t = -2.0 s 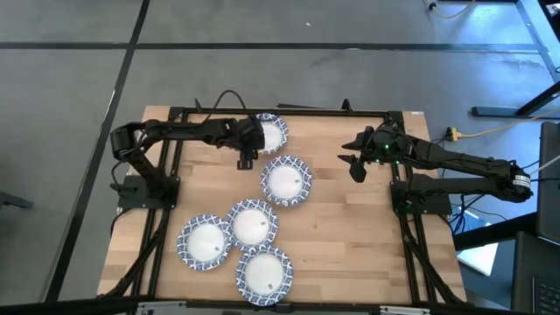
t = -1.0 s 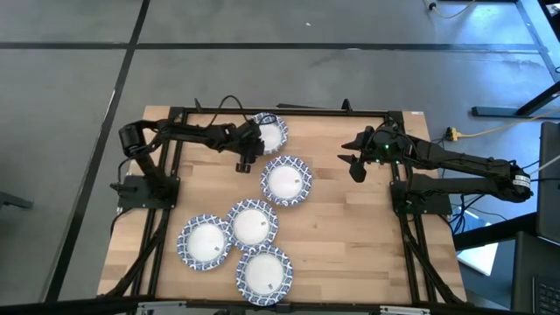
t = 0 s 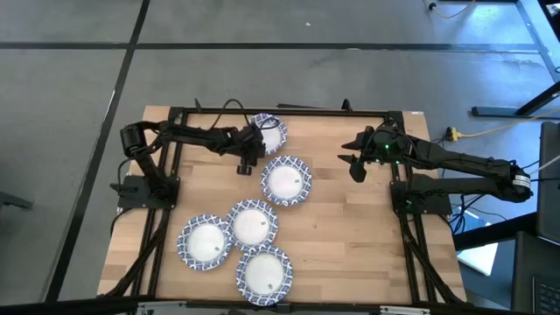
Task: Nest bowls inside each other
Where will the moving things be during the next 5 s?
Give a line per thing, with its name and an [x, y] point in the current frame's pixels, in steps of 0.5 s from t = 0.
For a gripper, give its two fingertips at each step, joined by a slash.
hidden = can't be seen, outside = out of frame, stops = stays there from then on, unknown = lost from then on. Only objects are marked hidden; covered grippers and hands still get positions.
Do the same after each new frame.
blue patterned paper bowl: [266, 134] [266, 135] [263, 133] [259, 130] [268, 136] [284, 164] [284, 174] [281, 175] stops
robot's left gripper: [259, 150]/[257, 158] [259, 149]/[258, 158] [259, 150]/[258, 155] [255, 146]/[255, 147] [263, 155]/[263, 155] [275, 182]/[275, 182] [275, 190]/[274, 191] [277, 186]/[275, 194] [275, 181]/[274, 190] [248, 196]/[247, 205] [238, 196]/[238, 204]

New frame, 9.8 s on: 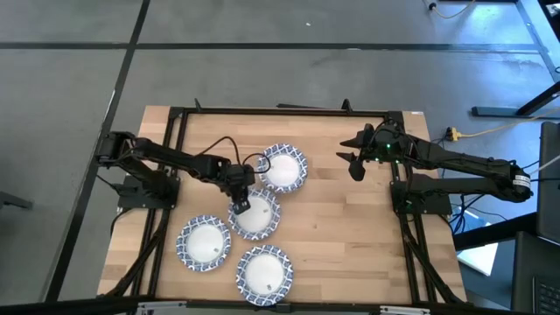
blue patterned paper bowl: [255, 214] [254, 209] [278, 177] [285, 169] [281, 172] stops
robot's left gripper: [247, 197]/[247, 197] [247, 191]/[247, 191] [268, 157]/[268, 157] [276, 153]/[276, 153] [271, 155]/[272, 156] [270, 150]/[275, 156] [266, 144]/[269, 151] [234, 189]/[235, 198] [216, 210]/[215, 220] [213, 213]/[212, 222] [212, 217]/[211, 227]

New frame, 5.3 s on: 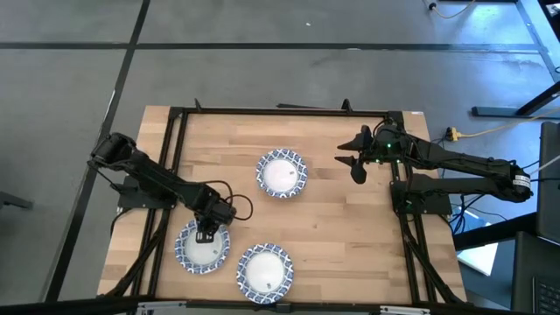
blue patterned paper bowl: [202, 246] [215, 242] [242, 219] [268, 174] [277, 164] [281, 168] [283, 171] [280, 169] stops
robot's left gripper: [211, 221]/[210, 227] [214, 224]/[214, 224] [238, 203]/[238, 203] [258, 158]/[258, 158] [273, 156]/[273, 156] [272, 159]/[273, 159] [270, 157]/[274, 160] [266, 153]/[272, 158] [261, 137]/[266, 142] [255, 180]/[256, 188] [257, 215]/[258, 224]

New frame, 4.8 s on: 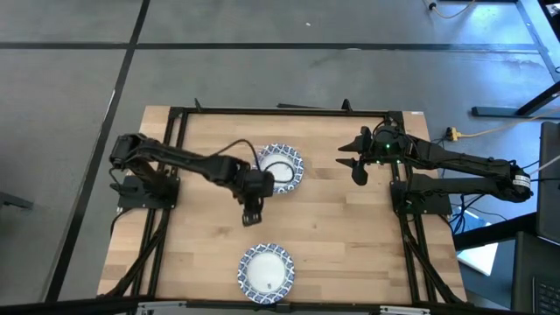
blue patterned paper bowl: [266, 274] [266, 274] [266, 274] [266, 274] [266, 274] [265, 274] [265, 270] [277, 233] [287, 188] [283, 179] [279, 171]
robot's left gripper: [259, 203]/[260, 212] [260, 237]/[261, 246] [257, 243]/[259, 252] [256, 246]/[258, 255] [260, 247]/[262, 255] [257, 247]/[258, 252] [258, 248]/[258, 248] [267, 226]/[267, 226] [269, 151]/[269, 151] [263, 155]/[263, 155] [261, 158]/[262, 158]

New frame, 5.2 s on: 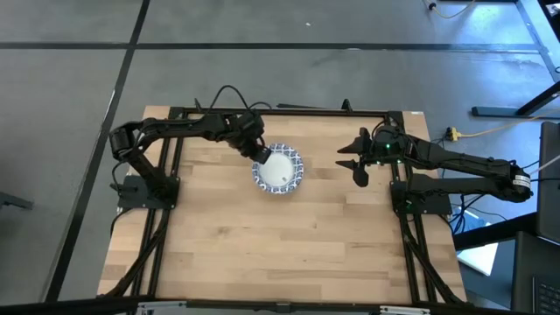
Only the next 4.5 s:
robot's left gripper: [261, 157]/[263, 158] [262, 154]/[267, 157] [259, 147]/[264, 151] [250, 138]/[256, 143] [245, 115]/[251, 120] [226, 104]/[233, 112] [216, 123]/[222, 130] [216, 141]/[221, 147] [218, 146]/[222, 152] [218, 152]/[222, 158]
robot's right gripper: [336, 163]/[338, 153] [336, 163]/[338, 153] [336, 163]/[338, 153] [336, 161]/[338, 151] [339, 151]/[341, 140] [354, 138]/[358, 127] [356, 141]/[361, 131] [353, 150]/[357, 141] [352, 156]/[355, 148] [352, 156]/[355, 148]

